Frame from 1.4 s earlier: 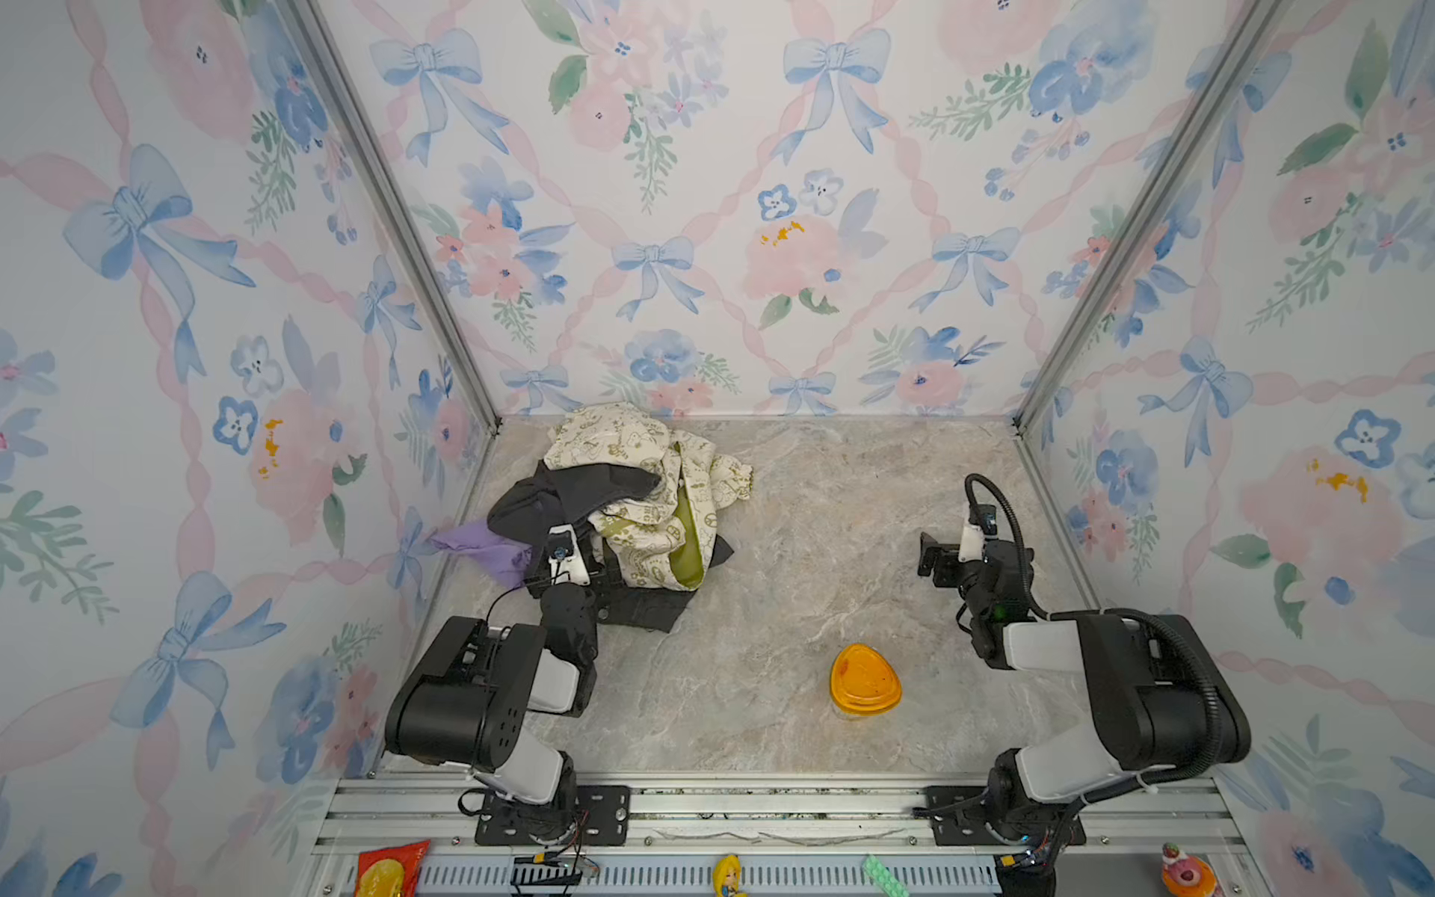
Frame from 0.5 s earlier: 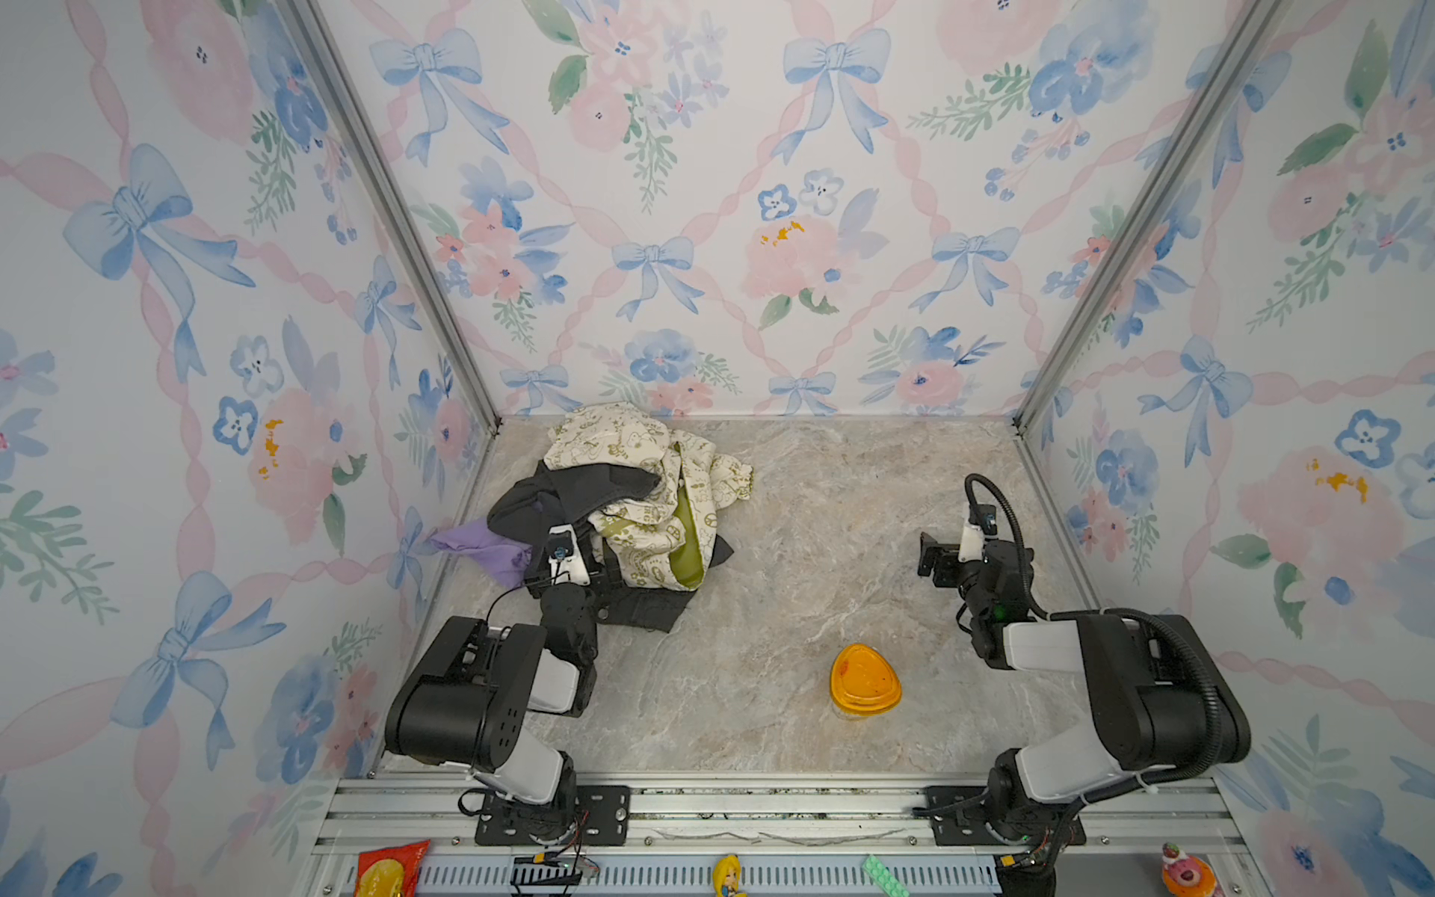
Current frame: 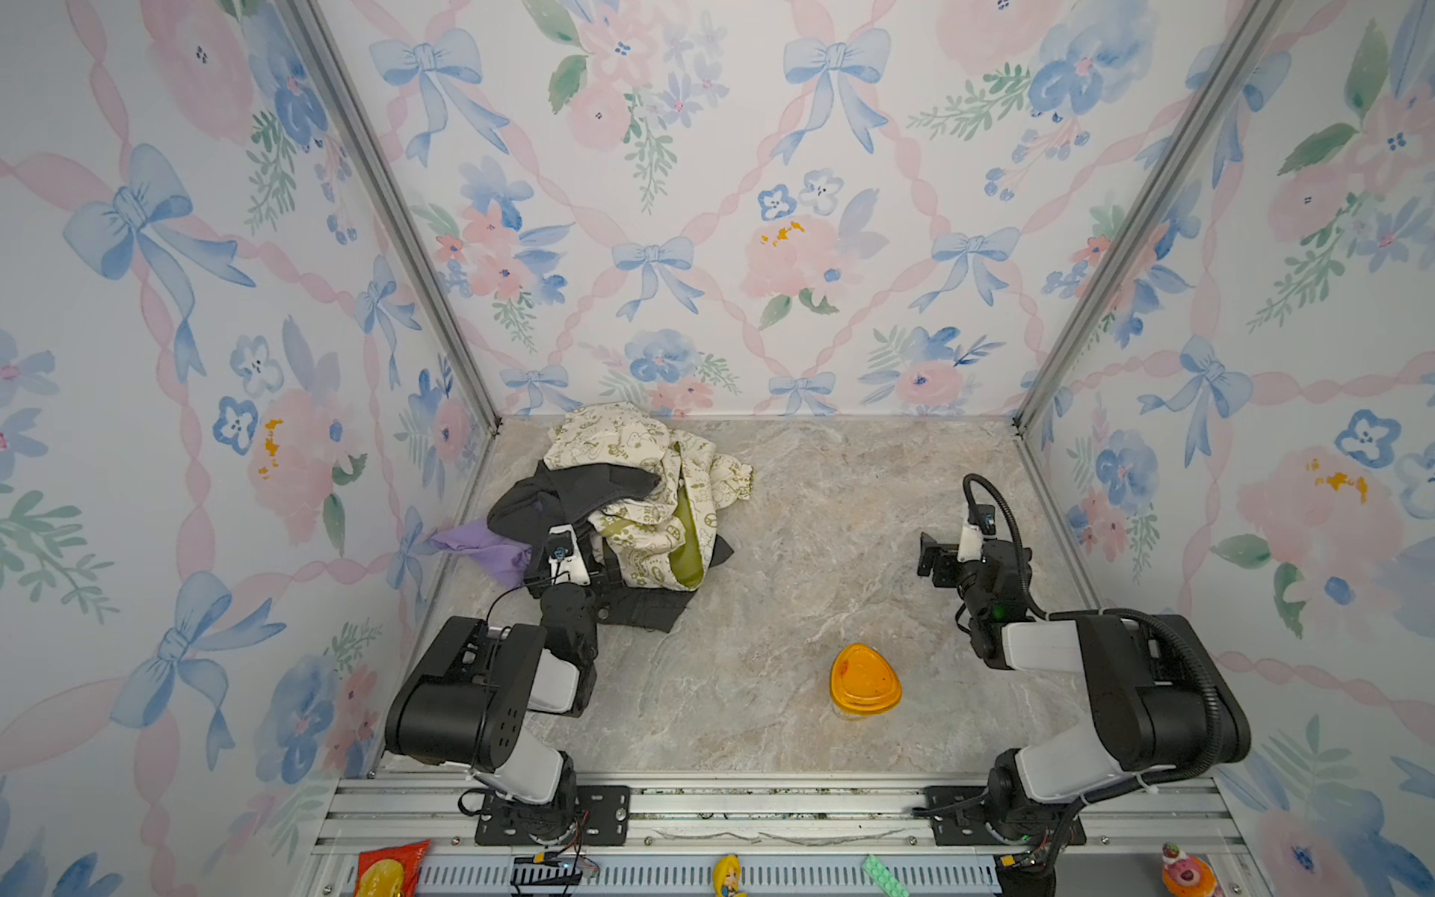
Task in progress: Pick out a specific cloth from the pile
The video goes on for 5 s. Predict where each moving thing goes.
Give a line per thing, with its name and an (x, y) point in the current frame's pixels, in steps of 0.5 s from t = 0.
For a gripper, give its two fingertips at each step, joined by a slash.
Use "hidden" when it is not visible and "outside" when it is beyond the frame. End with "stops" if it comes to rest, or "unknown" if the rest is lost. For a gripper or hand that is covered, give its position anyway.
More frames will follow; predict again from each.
purple cloth: (489, 547) (489, 547) (489, 547) (489, 547) (492, 551) (498, 556) (495, 551) (488, 542) (492, 536) (526, 516) (580, 483)
robot's left gripper: (549, 549)/(606, 540) (527, 520)/(588, 502) (468, 508)/(519, 468) (481, 558)/(505, 519) (502, 572)/(519, 541) (508, 570)/(516, 552) (508, 552)/(509, 550) (492, 516)/(493, 514) (484, 460)/(485, 457) (477, 405)/(479, 403) (522, 335)/(524, 333)
robot's right gripper: (922, 536)/(975, 538) (921, 480)/(981, 480) (861, 439)/(919, 426) (782, 457)/(829, 428) (767, 476)/(809, 442) (771, 483)/(813, 447) (776, 481)/(819, 445) (777, 478)/(820, 442) (780, 471)/(824, 436) (782, 461)/(829, 426) (786, 457)/(836, 424)

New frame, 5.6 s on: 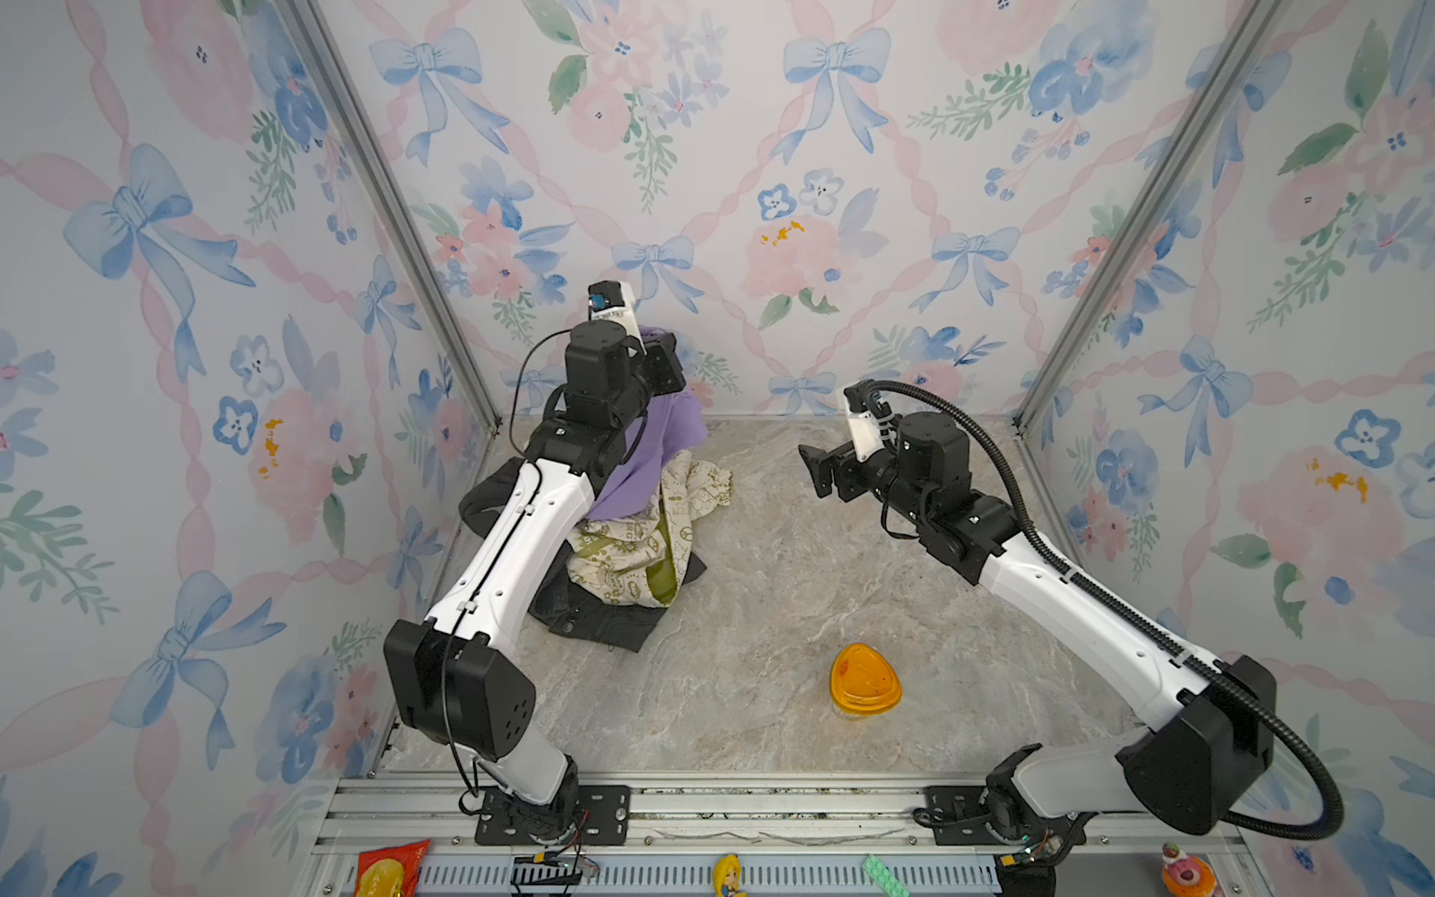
purple cloth: (643, 444) (737, 495) (754, 509) (751, 509) (751, 509) (751, 509) (751, 509) (759, 499) (771, 491) (780, 486) (789, 481)
robot's left gripper: (672, 340)/(674, 340) (784, 419)/(831, 430) (737, 397)/(794, 407) (626, 453)/(671, 437) (612, 510)/(647, 485) (617, 516)/(641, 497) (637, 507)/(640, 504) (662, 444)/(664, 443) (741, 399)/(743, 399) (802, 370)/(803, 370) (828, 367)/(830, 367)
robot's right gripper: (804, 447)/(858, 420) (894, 411)/(959, 407) (878, 421)/(939, 418) (845, 429)/(901, 424) (834, 423)/(889, 417) (832, 425)/(887, 419) (830, 426)/(884, 420) (826, 428)/(879, 421) (801, 432)/(846, 414) (786, 432)/(822, 412) (806, 407)/(822, 401)

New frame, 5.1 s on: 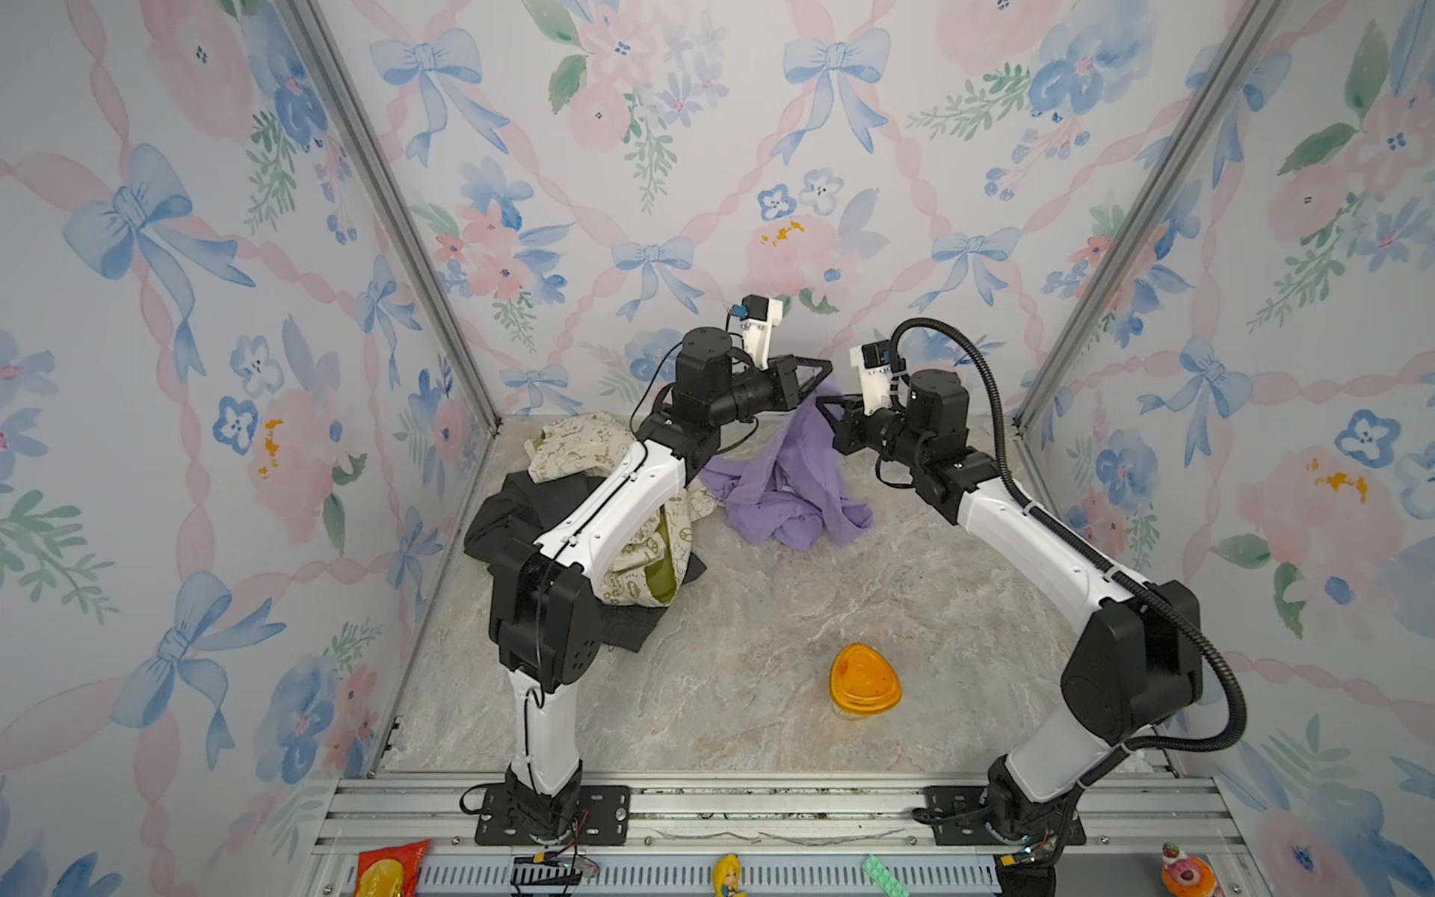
purple cloth: (792, 480) (822, 465) (899, 437) (953, 424) (930, 464) (930, 493) stops
robot's left gripper: (828, 366)/(829, 366) (796, 367)/(830, 363) (761, 370)/(807, 366) (737, 371)/(786, 367) (710, 390)/(760, 385) (701, 402)/(751, 396) (681, 410)/(732, 401) (608, 440)/(665, 427) (534, 523)/(594, 502) (507, 580)/(565, 554) (528, 560)/(584, 542)
robot's right gripper: (819, 400)/(822, 400) (899, 372)/(900, 372) (1006, 272)/(1007, 272) (1003, 242)/(1005, 242) (976, 364)/(977, 365) (999, 463)/(1020, 468) (994, 450)/(1053, 474) (931, 430)/(984, 439) (945, 474)/(999, 481) (941, 519)/(994, 524) (938, 518)/(993, 521)

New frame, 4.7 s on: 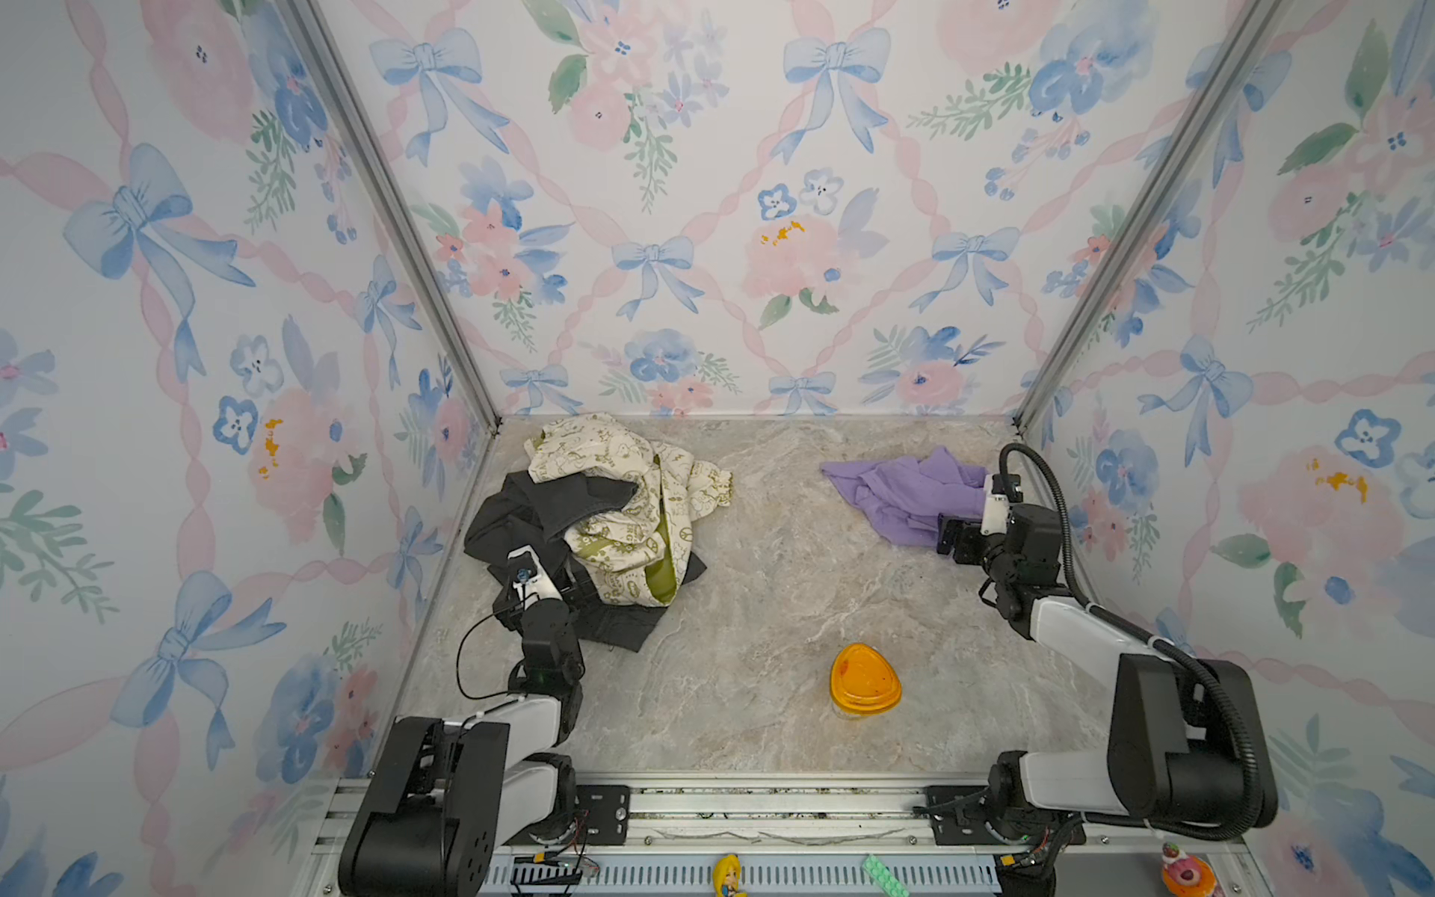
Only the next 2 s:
robot's left gripper: (513, 579)/(571, 556) (532, 554)/(589, 539) (547, 549)/(604, 541) stops

